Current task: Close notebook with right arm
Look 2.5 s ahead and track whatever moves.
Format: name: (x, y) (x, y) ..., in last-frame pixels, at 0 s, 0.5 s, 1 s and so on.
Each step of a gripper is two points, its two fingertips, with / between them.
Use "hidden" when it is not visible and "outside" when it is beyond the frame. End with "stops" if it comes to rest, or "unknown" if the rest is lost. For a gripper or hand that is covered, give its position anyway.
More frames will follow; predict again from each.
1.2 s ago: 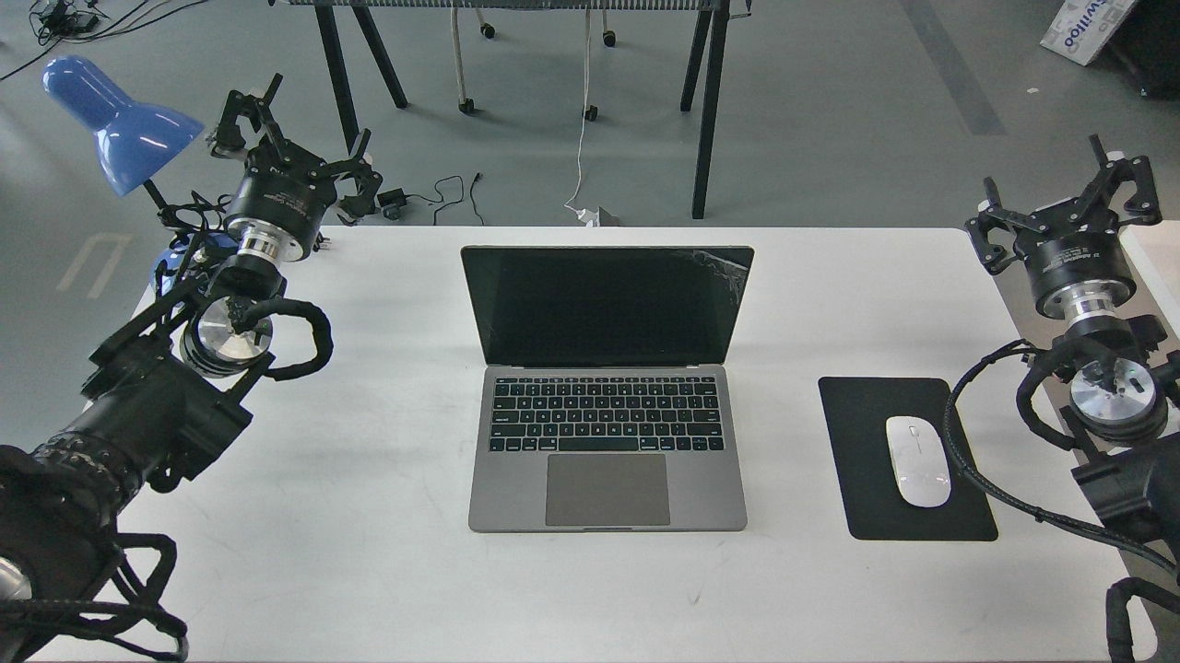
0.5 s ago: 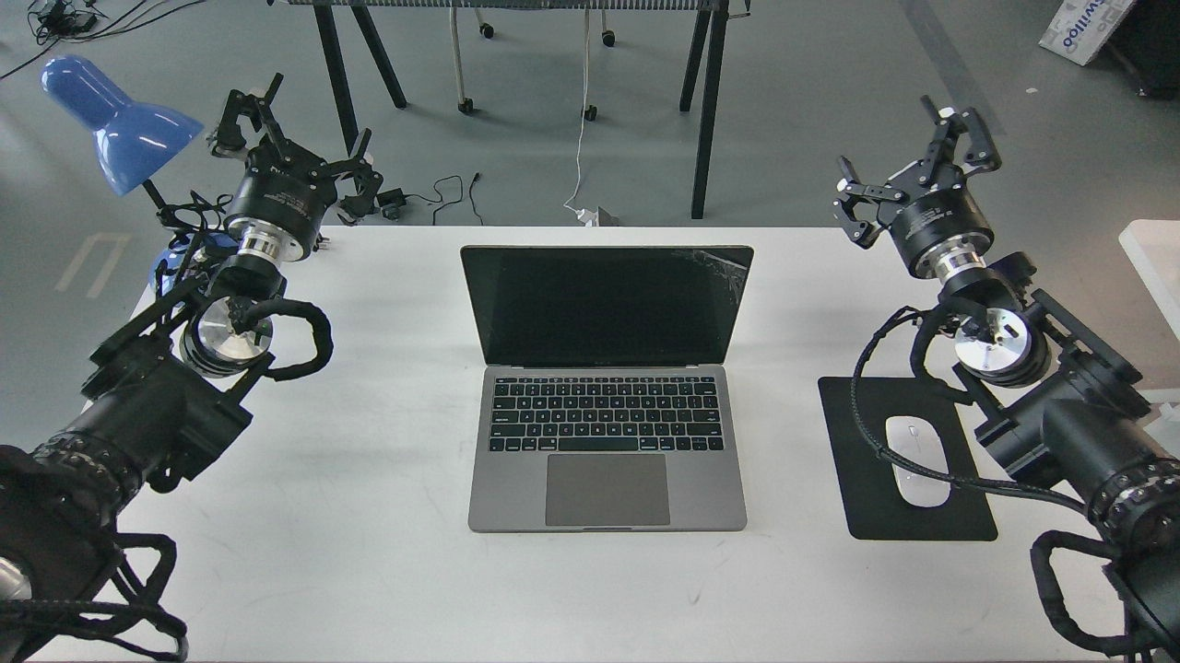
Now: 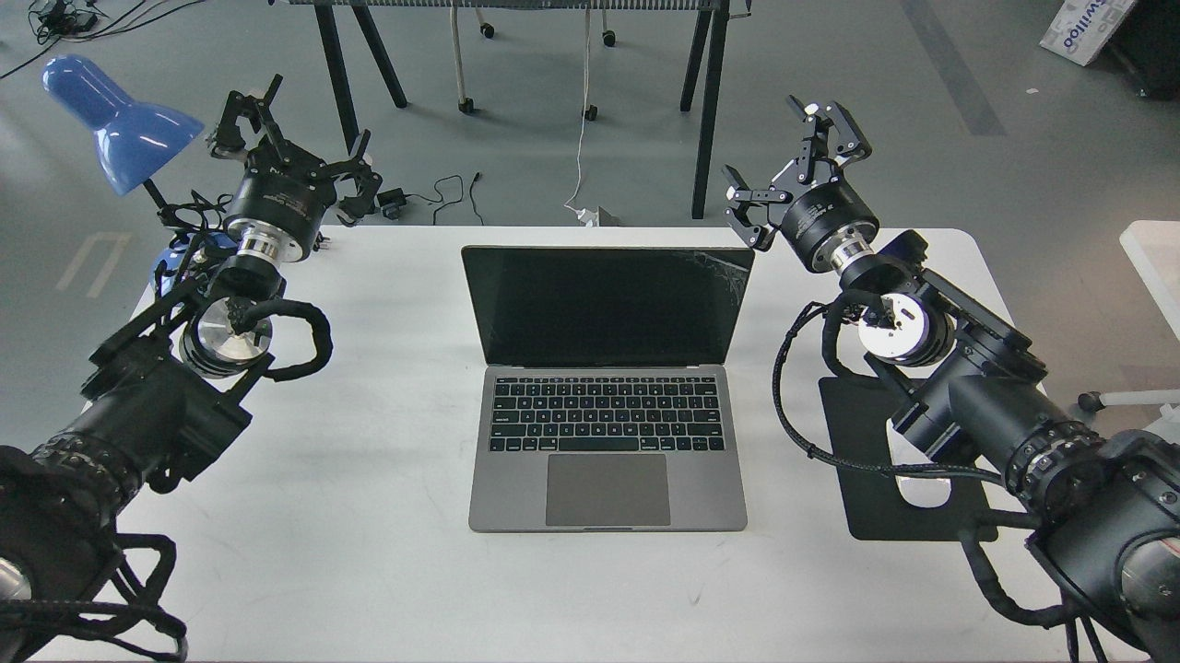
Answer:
grey laptop: (607, 389) (607, 411) (607, 431) (607, 448) stops
robot's right gripper: (790, 103)/(730, 167) (742, 210)/(696, 280) (705, 348)/(690, 419) (708, 379)/(706, 447) (768, 217)/(731, 289) (1021, 61)/(925, 122)

